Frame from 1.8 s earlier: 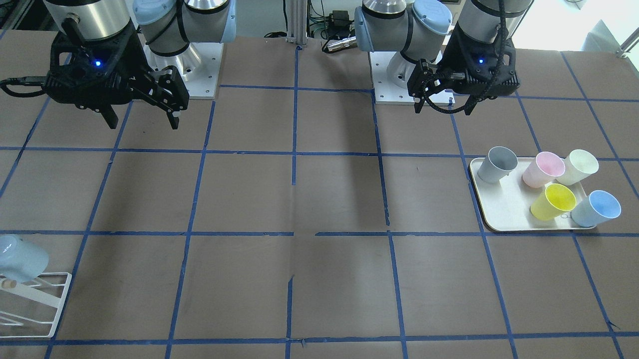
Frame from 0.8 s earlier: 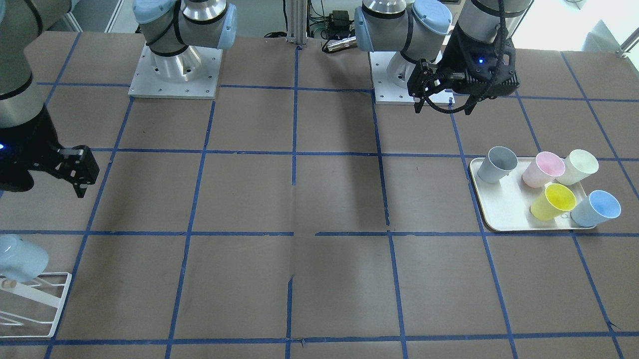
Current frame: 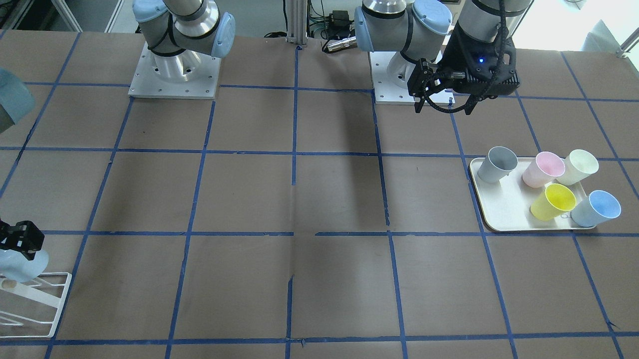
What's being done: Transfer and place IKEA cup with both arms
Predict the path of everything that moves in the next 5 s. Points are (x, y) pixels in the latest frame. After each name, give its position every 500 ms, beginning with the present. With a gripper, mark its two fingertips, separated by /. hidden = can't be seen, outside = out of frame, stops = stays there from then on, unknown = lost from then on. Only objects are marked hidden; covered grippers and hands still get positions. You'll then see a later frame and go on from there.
light blue cup: (20, 258) (20, 258) (20, 258) (18, 257) (14, 255) (10, 253) (34, 230) (68, 199) (115, 165) (175, 128) (228, 99)
robot's left gripper: (463, 112)/(419, 110) (464, 112)/(419, 111) (464, 112)/(419, 111) (464, 113)/(419, 111) (464, 113)/(420, 112) (468, 112)/(423, 111) (470, 113)/(425, 112) (473, 116)/(427, 115) (468, 115)/(423, 114) (410, 119)/(372, 105) (348, 97)/(321, 68)
robot's right gripper: (30, 253)/outside (29, 258)/outside (31, 255)/outside (34, 255)/outside (33, 256)/outside (27, 251)/outside (19, 215)/outside (82, 184)/(50, 191) (151, 148)/(135, 153) (185, 116)/(181, 117) (229, 101)/(226, 100)

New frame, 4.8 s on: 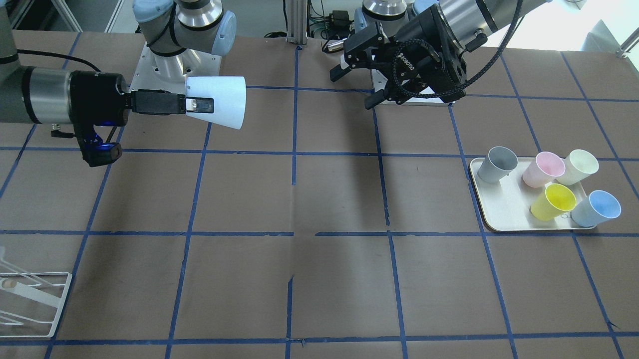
light blue cup: (217, 102) (253, 92) (282, 84) (296, 80) (304, 77) (308, 76) (310, 75) (311, 75) (314, 78) (351, 101) (402, 134)
robot's left gripper: (365, 105)/(333, 79) (336, 93)/(325, 63) (336, 85)/(342, 50) (324, 79)/(329, 43) (320, 75)/(326, 41) (317, 70)/(322, 40) (312, 64)/(315, 48) (311, 59)/(312, 54) (313, 57)/(314, 56) (333, 82)/(333, 81) (389, 128)/(389, 127)
robot's right gripper: (214, 105)/(212, 104) (254, 95)/(250, 94) (281, 88)/(275, 89) (293, 84)/(286, 85) (302, 80)/(294, 82) (305, 81)/(297, 83) (306, 80)/(297, 82) (303, 82)/(295, 85) (297, 91)/(289, 94) (255, 105)/(241, 111) (210, 126)/(176, 130)

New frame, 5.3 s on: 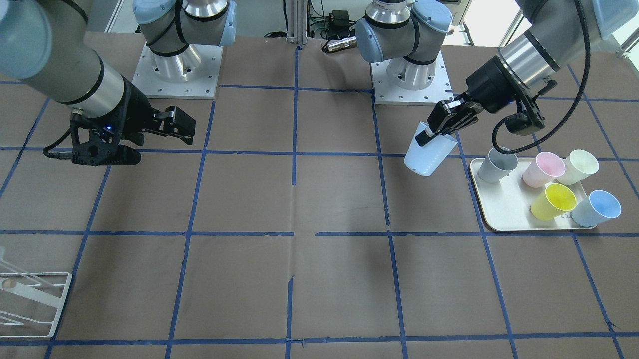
light blue cup: (429, 151) (469, 165) (509, 180) (520, 189) (523, 195) (524, 200) (519, 203) (514, 204) (509, 202) stops
robot's left gripper: (417, 142)/(416, 142) (462, 153)/(460, 153) (499, 166)/(498, 166) (518, 183)/(516, 183) (517, 188)/(515, 188) (513, 190)/(511, 190) (510, 192)/(509, 192) (508, 194)/(506, 193) (516, 193)/(497, 189) (545, 188)/(508, 182) (517, 156)/(472, 152)
robot's right gripper: (191, 138)/(148, 140) (188, 164)/(136, 162) (186, 158)/(133, 158) (180, 148)/(127, 147) stops

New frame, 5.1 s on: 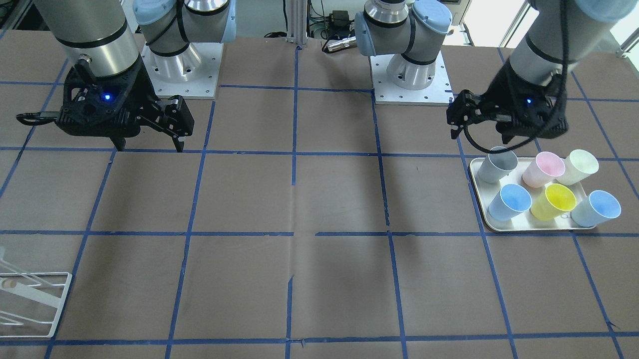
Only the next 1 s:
robot's left gripper: (500, 141)/(454, 136) (449, 98)/(404, 91) (445, 93)/(401, 86)

